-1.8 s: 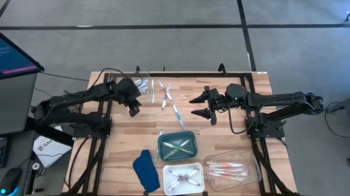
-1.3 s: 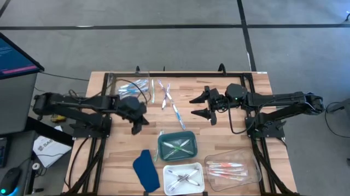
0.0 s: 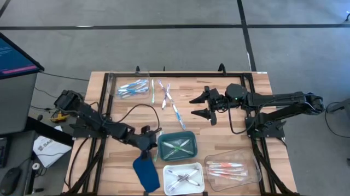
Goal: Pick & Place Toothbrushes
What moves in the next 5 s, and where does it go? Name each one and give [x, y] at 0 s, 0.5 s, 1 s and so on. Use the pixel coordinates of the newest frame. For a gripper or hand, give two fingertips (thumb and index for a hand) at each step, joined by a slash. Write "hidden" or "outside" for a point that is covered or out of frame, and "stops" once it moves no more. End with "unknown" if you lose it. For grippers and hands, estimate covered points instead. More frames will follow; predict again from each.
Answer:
green and white toothbrush: [159, 145] [159, 145] [159, 145] [158, 144] [155, 142] [152, 136] [153, 134] [153, 134] [153, 135] [150, 137] [149, 137]
robot's left gripper: [157, 146]/[157, 146] [157, 147]/[157, 147] [158, 150]/[158, 150] [154, 148]/[154, 148] [153, 143]/[153, 143] [151, 137]/[151, 137] [151, 133]/[151, 133] [152, 129]/[151, 135] [152, 131]/[149, 138] [151, 133]/[150, 138] [145, 138]/[145, 139]

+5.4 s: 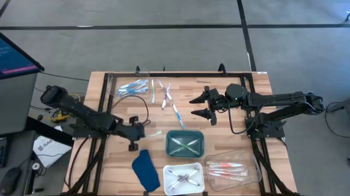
green and white toothbrush: [147, 136] [161, 130] [185, 138] [189, 139] [180, 140] [170, 141] [164, 142] stops
dark green container: [185, 144] [185, 144] [185, 144] [185, 144] [176, 143] [167, 143] [162, 142] stops
robot's left gripper: [145, 136]/[145, 136] [159, 129]/[159, 129] [180, 139]/[180, 139] [186, 141]/[186, 141] [178, 141]/[178, 141] [166, 142]/[166, 143] [158, 138]/[159, 141] [162, 138]/[162, 142] [173, 123]/[173, 128] [171, 100]/[172, 104] [165, 84]/[167, 87]
robot's right gripper: [191, 112]/[190, 103] [191, 112]/[190, 103] [202, 114]/[202, 106] [202, 117]/[200, 108] [202, 117]/[200, 108] [202, 117]/[200, 108] [202, 117]/[200, 108] [202, 117]/[200, 108] [202, 116]/[200, 107] [200, 100]/[200, 91] [195, 94]/[195, 86]

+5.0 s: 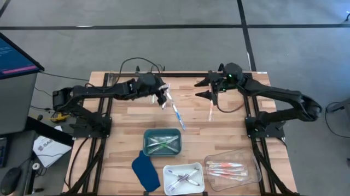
robot's left gripper: [165, 84]/[167, 87] [162, 81]/[163, 84] [166, 89]/[167, 93] [160, 83]/[161, 87] [156, 86]/[157, 90] [154, 90]/[156, 94] [155, 92]/[156, 96] [156, 94]/[157, 98] stops
robot's right gripper: [195, 94]/[195, 86] [191, 88]/[189, 82] [189, 89]/[187, 83] [184, 101]/[180, 93] [174, 90]/[174, 84] [168, 95]/[170, 90] [170, 89]/[174, 84] [167, 95]/[172, 90] [166, 97]/[171, 93] stops

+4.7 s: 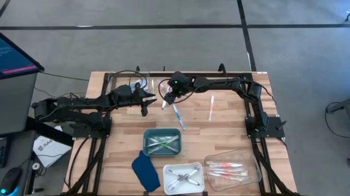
human hand: outside outside outside outside [145, 191]/[140, 187] [151, 194]/[146, 192] [151, 192]/[146, 188] [152, 189]/[147, 185] stops
robot's left gripper: [156, 95]/[157, 99] [155, 96]/[157, 99] [156, 84]/[156, 85] [159, 82]/[159, 82] [162, 79]/[162, 79] [165, 90]/[165, 90] [165, 87]/[165, 87] [165, 83]/[164, 83] [163, 84]/[162, 89] stops
robot's right gripper: [165, 98]/[170, 94] [165, 99]/[170, 95] [164, 103]/[168, 99] [172, 104]/[174, 99] [179, 106]/[180, 104] stops

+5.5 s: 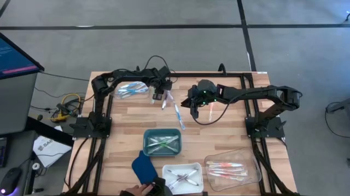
purple and white toothbrush: [166, 91] [166, 89] [166, 90] [167, 91] [170, 93] [172, 95] [174, 97] [176, 100] stops
robot's left gripper: [163, 87]/[162, 91] [161, 88]/[161, 89] [162, 90]/[162, 90] [162, 89]/[162, 89] [163, 87]/[163, 87] [165, 94]/[165, 94] [168, 99]/[168, 99] [170, 100]/[170, 100] [173, 100]/[173, 100] stops
robot's right gripper: [181, 105]/[181, 104] [181, 105]/[181, 104] [181, 105]/[181, 103] [181, 104]/[182, 103] [181, 104]/[181, 102] [180, 103]/[181, 102] [182, 100]/[182, 96] [183, 101]/[184, 95] [185, 103]/[186, 97] stops

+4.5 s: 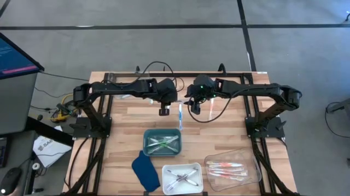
purple and white toothbrush: [176, 101] [176, 101] [176, 102] [177, 102] [177, 102] [178, 104] [177, 119] [175, 139] [174, 153] [174, 165] [175, 175]
robot's left gripper: [172, 102]/[172, 102] [173, 102]/[173, 102] [173, 102]/[173, 102] [173, 102]/[173, 102] [173, 100]/[173, 101] [173, 95]/[173, 101] [170, 98]/[169, 105] [170, 117]/[167, 124] [167, 134]/[164, 141] [163, 137]/[162, 144] [157, 143]/[157, 150]
robot's right gripper: [184, 103]/[185, 97] [184, 102]/[185, 98] [185, 101]/[185, 99] [185, 101]/[185, 100] [186, 102]/[186, 101] [187, 103]/[187, 102] [186, 115]/[186, 114] [185, 137]/[185, 137] [185, 150]/[185, 149] [192, 164]/[192, 163] [186, 176]/[186, 175]

